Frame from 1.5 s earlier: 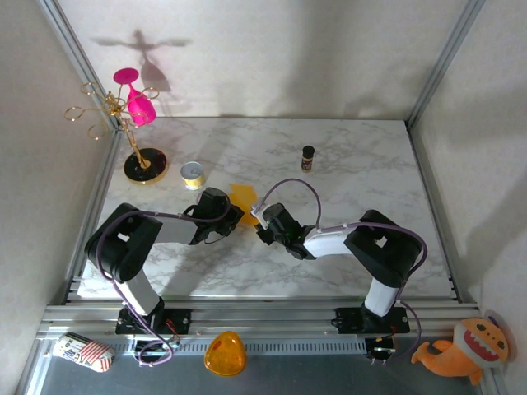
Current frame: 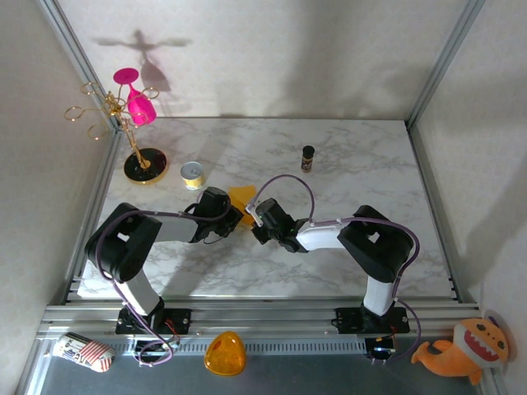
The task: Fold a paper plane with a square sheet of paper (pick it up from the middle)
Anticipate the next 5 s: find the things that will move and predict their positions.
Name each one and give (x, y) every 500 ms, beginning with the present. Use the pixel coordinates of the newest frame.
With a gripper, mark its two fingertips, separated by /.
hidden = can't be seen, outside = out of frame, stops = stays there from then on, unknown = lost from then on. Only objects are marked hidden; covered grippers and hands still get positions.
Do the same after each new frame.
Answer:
robot's left gripper: (240, 219)/(241, 217) (237, 215)/(238, 213) (240, 218)/(241, 217) (239, 220)/(241, 219) (239, 220)/(241, 219) (240, 218)/(243, 216) (245, 214)/(248, 211) stops

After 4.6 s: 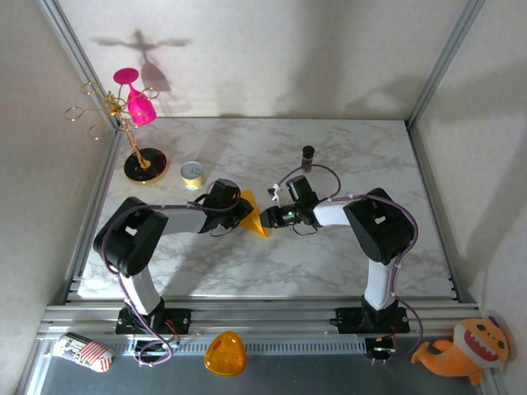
robot's left gripper: (243, 217)/(249, 211) (244, 216)/(250, 210) (244, 216)/(250, 210) (242, 216)/(249, 210) (244, 205)/(248, 201) (249, 208)/(251, 205) (250, 211)/(252, 209) stops

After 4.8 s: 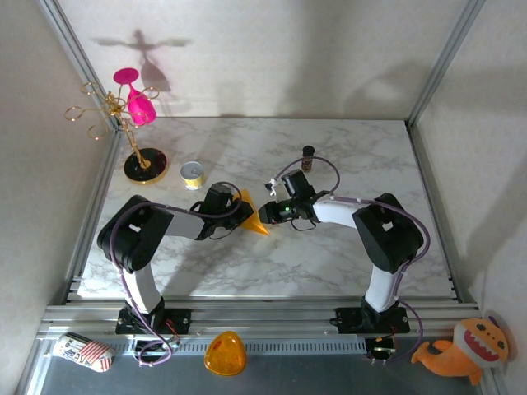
robot's left gripper: (250, 213)/(252, 211) (250, 213)/(252, 212) (250, 214)/(252, 212) (249, 214)/(251, 212) (249, 214)/(250, 213) (249, 214)/(251, 213) (250, 214)/(252, 212) (251, 212)/(254, 210) (255, 219)/(257, 218) (253, 217)/(254, 217) (239, 208)/(242, 207)
robot's right gripper: (259, 218)/(262, 217) (256, 225)/(257, 225) (257, 228)/(258, 228) (259, 230)/(260, 229) (264, 235)/(265, 235) (263, 224)/(264, 224) (259, 228)/(260, 228) stops

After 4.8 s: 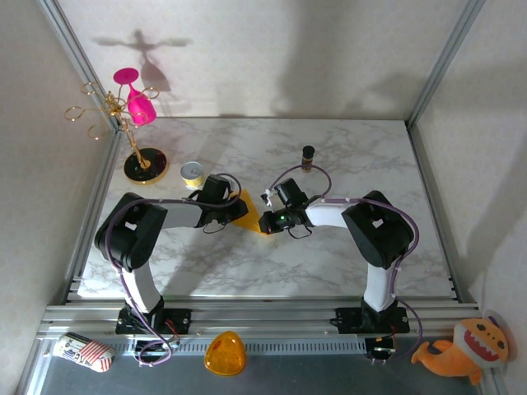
robot's left gripper: (243, 211)/(246, 210) (239, 207)/(242, 206) (230, 199)/(232, 198) (227, 180)/(230, 178) (251, 204)/(252, 203) (247, 206)/(248, 206) (247, 206)/(248, 206) (247, 206)/(247, 206) (247, 206)/(248, 206) (247, 195)/(252, 192) (231, 205)/(239, 196)
robot's right gripper: (262, 230)/(262, 230) (263, 231)/(263, 231) (263, 232)/(264, 232) (267, 234)/(267, 234) (267, 234)/(267, 234) (266, 233)/(267, 233) (255, 220)/(256, 220) (258, 225)/(258, 225) (273, 242)/(274, 242) (268, 224)/(269, 224) (259, 207)/(267, 207)

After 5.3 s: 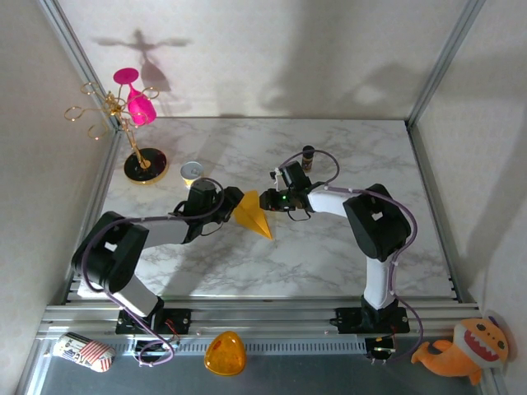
orange paper sheet: (250, 213) (250, 213) (250, 214) (250, 214) (249, 214) (249, 214) (252, 213) (252, 213) (252, 213) (252, 213) (238, 195)
robot's left gripper: (236, 205)/(242, 195) (241, 211)/(246, 202) (245, 209)/(249, 203) (242, 212)/(247, 205) (240, 208)/(245, 201) (239, 214)/(245, 207) (243, 211)/(248, 206) (243, 211)/(248, 206) (246, 206)/(250, 201) (249, 207)/(250, 205) (244, 195)/(244, 195)
robot's right gripper: (261, 204)/(267, 205) (261, 209)/(264, 209) (263, 209)/(265, 210) (263, 210)/(265, 210) (260, 207)/(268, 207) (260, 212)/(265, 211) (261, 212)/(265, 212) (263, 212)/(265, 212) (263, 212)/(265, 212) (262, 211)/(265, 211) (280, 184)/(293, 186)

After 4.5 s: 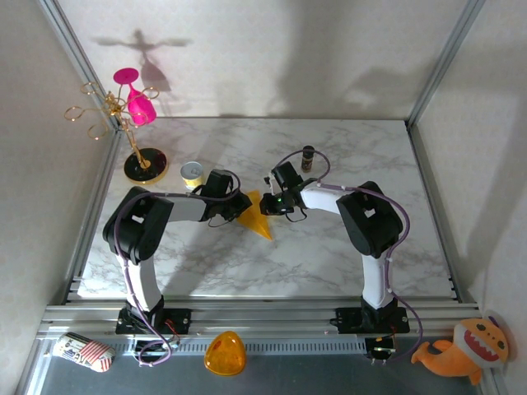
orange paper sheet: (252, 213) (238, 195) (224, 177) (231, 179) (240, 187) (245, 198) (249, 204) (250, 202) (255, 203) (264, 206) (273, 210)
robot's left gripper: (249, 207)/(250, 205) (244, 194)/(244, 194) (232, 163)/(232, 163) (233, 183)/(233, 183) (251, 195)/(252, 196) (268, 200)/(277, 203) (272, 194)/(282, 193) (239, 207)/(246, 204) (246, 209)/(251, 207) (270, 217)/(275, 217) (272, 214)/(275, 213)
robot's right gripper: (262, 211)/(265, 211) (280, 184)/(293, 185) (309, 169)/(331, 174) (328, 168)/(353, 177) (332, 169)/(356, 179) (338, 172)/(361, 184) (328, 179)/(350, 190) (314, 181)/(336, 192) (311, 184)/(331, 195) (307, 191)/(323, 203) (301, 200)/(314, 213)

